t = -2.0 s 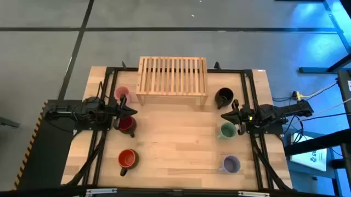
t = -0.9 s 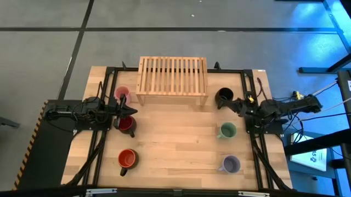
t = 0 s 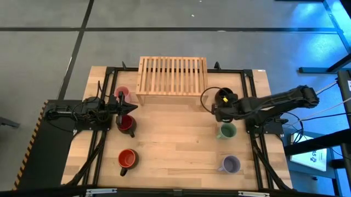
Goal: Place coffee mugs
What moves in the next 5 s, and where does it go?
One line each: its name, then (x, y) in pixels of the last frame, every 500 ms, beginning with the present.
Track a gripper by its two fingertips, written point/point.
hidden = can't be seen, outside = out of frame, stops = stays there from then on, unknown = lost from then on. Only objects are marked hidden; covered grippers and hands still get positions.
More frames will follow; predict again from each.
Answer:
all-black mug: (224, 97) (224, 97) (224, 97) (224, 96) (223, 95) (227, 94) (222, 76) (203, 64) (199, 57) (197, 59) (196, 59)
robot's right gripper: (221, 109)/(223, 109) (218, 103)/(225, 105) (218, 103)/(224, 105) (219, 103)/(221, 104) (220, 103)/(222, 103) (226, 104)/(227, 104) (223, 85)/(225, 85) (202, 73)/(204, 73) (200, 66)/(202, 66) (197, 67)/(199, 67) (196, 67)/(198, 67)

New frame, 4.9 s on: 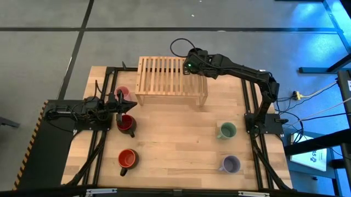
black mug with red interior: (127, 125) (127, 125) (127, 125) (127, 125) (127, 125) (127, 125) (127, 125) (127, 125) (127, 125) (129, 124) (135, 123)
robot's left gripper: (136, 104)/(136, 104) (136, 103)/(136, 103) (136, 103)/(136, 103) (134, 101)/(134, 101) (133, 100)/(133, 100) (144, 112)/(144, 112) (129, 127)/(129, 127) (120, 122)/(121, 124) (117, 116)/(121, 119) (120, 117)/(123, 120) (123, 117)/(123, 118)
robot's right gripper: (196, 67)/(198, 67) (195, 67)/(199, 67) (194, 65)/(201, 64) (187, 80)/(193, 76) (183, 123)/(187, 116) (190, 137)/(194, 131) (189, 148)/(192, 141) (186, 144)/(190, 137) stops

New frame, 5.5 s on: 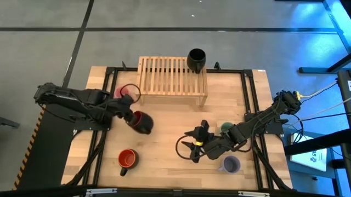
black mug with red interior: (140, 123) (155, 114) (160, 112) (160, 111) (160, 108) (167, 89) (170, 74) (171, 66) (170, 65) (172, 61) (172, 61)
robot's left gripper: (136, 115)/(136, 116) (149, 108)/(149, 109) (152, 107)/(152, 107) (152, 107)/(152, 107) (150, 105)/(152, 107) (132, 94)/(133, 97) (126, 92)/(126, 95) stops
robot's right gripper: (181, 142)/(184, 134) (173, 127)/(176, 119) (163, 125)/(166, 117) (162, 120)/(164, 116) (163, 120)/(164, 118) (164, 104)/(165, 103) (168, 81)/(170, 81) (168, 72)/(170, 72) (167, 71)/(169, 70) (169, 67)/(170, 66) (166, 69)/(171, 68)

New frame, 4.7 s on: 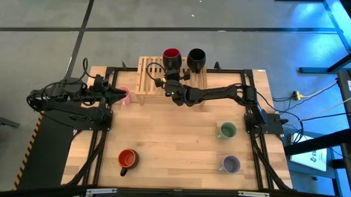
black mug with orange interior: (128, 160) (128, 160) (128, 160) (128, 160) (128, 160) (128, 160) (128, 160) (128, 160) (126, 164) (126, 168) (133, 160)
robot's left gripper: (126, 93)/(126, 96) (126, 93)/(126, 96) (126, 93)/(126, 96) (126, 93)/(126, 96) (126, 118)/(126, 122) (124, 139)/(123, 143) (126, 145)/(126, 149) (129, 150)/(128, 155) (129, 149)/(128, 154) (129, 150)/(128, 155) (129, 155)/(127, 160)
robot's right gripper: (168, 68)/(170, 67) (166, 69)/(172, 67) (166, 71)/(174, 69) (158, 73)/(167, 70) (147, 152)/(151, 143) (168, 171)/(172, 162) (171, 174)/(175, 164) stops

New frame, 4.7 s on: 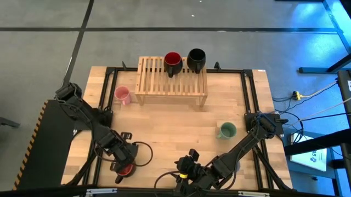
black mug with orange interior: (126, 169) (137, 154) (148, 140) (155, 126) (158, 121) (158, 121) (155, 122) (151, 111) (148, 86) (147, 69) (148, 63)
robot's left gripper: (127, 154)/(126, 158) (128, 157)/(127, 160) (142, 138)/(142, 138) (151, 117)/(152, 117) (153, 114)/(153, 114) (152, 115)/(153, 116) (150, 113)/(151, 115) (126, 97)/(126, 101) (114, 92)/(113, 95) stops
robot's right gripper: (171, 174)/(175, 164) (171, 174)/(175, 163) (168, 167)/(173, 157) (158, 146)/(164, 137) (156, 137)/(163, 129) (157, 132)/(159, 130) (156, 134)/(157, 132) (151, 121)/(152, 119) (142, 93)/(143, 92) (144, 77)/(146, 77) (146, 69)/(148, 68)

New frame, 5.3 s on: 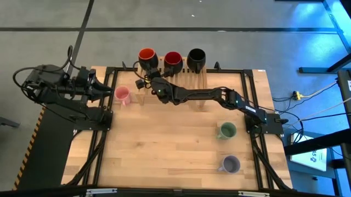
robot's left gripper: (114, 91)/(113, 94) (114, 90)/(113, 94) (114, 90)/(113, 94) (114, 90)/(113, 94) (114, 90)/(113, 94) (114, 92)/(113, 96) (114, 92)/(113, 96) (114, 91)/(113, 95) (114, 91)/(113, 94) (114, 91)/(113, 94) (116, 105)/(115, 109)
robot's right gripper: (147, 66)/(148, 65) (147, 66)/(149, 65) (145, 67)/(150, 65) (143, 70)/(151, 67) (137, 73)/(145, 69) (154, 76)/(162, 72) (161, 86)/(170, 83) (164, 79)/(172, 77) (166, 75)/(172, 74) (161, 83)/(167, 81) (149, 141)/(153, 137)

